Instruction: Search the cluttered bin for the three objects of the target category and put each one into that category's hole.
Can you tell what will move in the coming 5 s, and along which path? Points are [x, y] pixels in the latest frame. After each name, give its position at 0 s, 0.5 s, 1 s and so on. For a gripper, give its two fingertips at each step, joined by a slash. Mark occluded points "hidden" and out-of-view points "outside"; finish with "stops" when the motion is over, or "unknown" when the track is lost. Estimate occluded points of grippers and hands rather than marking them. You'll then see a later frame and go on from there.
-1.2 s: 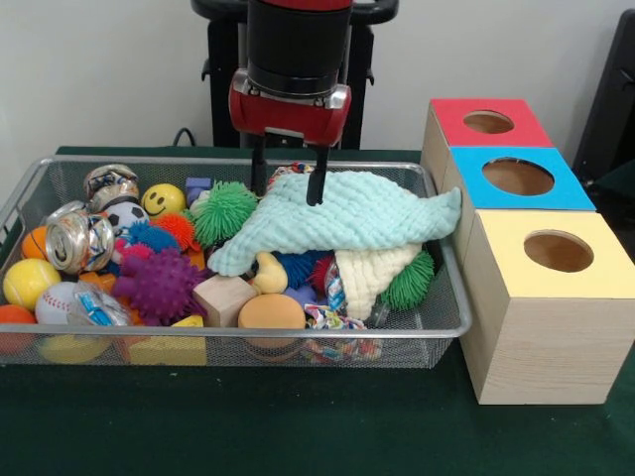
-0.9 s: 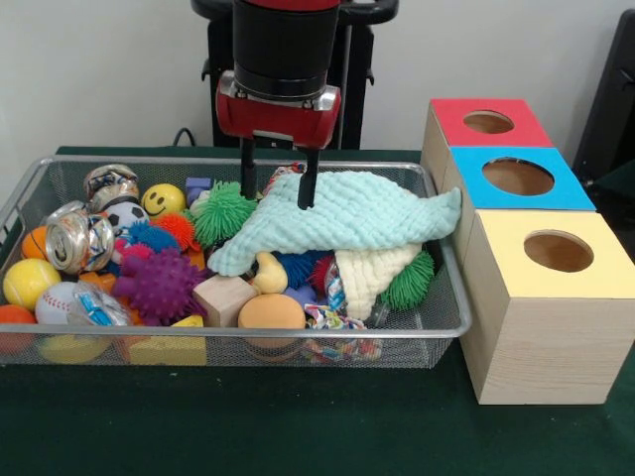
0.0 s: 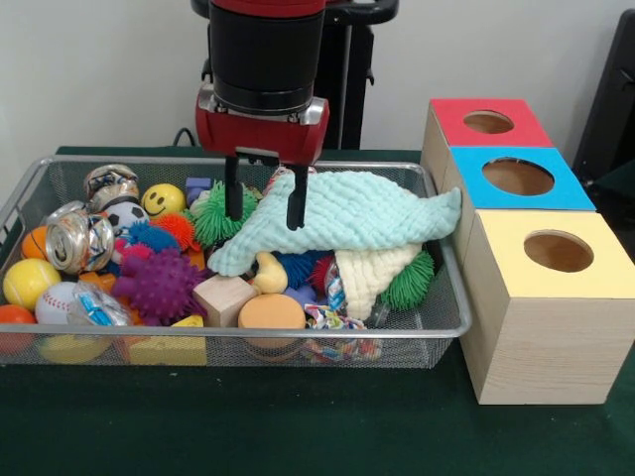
gripper: [278, 222]/[233, 217] [267, 232]/[221, 226] [212, 233]/[165, 227] [175, 245]/[128, 238] [178, 254]/[130, 249] [187, 254]/[138, 249] [155, 247]/[105, 243] [138, 243]/[86, 240] [137, 242]/[86, 239] [127, 241]/[75, 238] [98, 216]/[45, 211]

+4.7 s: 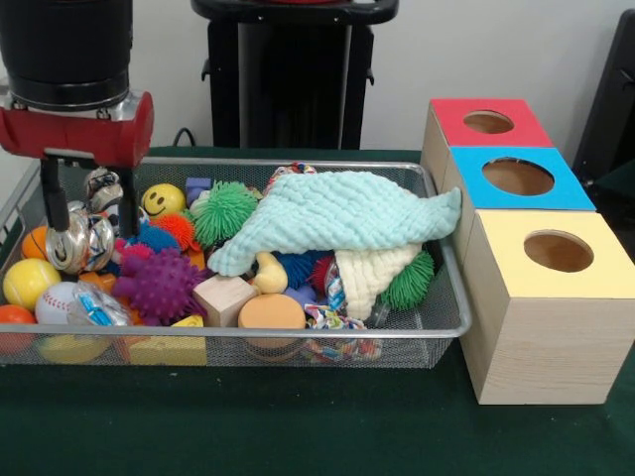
gripper: [113, 236]/[61, 232] [84, 198]/[29, 191] [74, 200]/[16, 193] [103, 239]/[47, 234] [134, 275]/[83, 272] [156, 298]/[109, 297] [159, 307]/[112, 306] [138, 297]/[90, 294] [117, 291]/[66, 287] [103, 299]/[51, 295] [107, 330]/[58, 326]

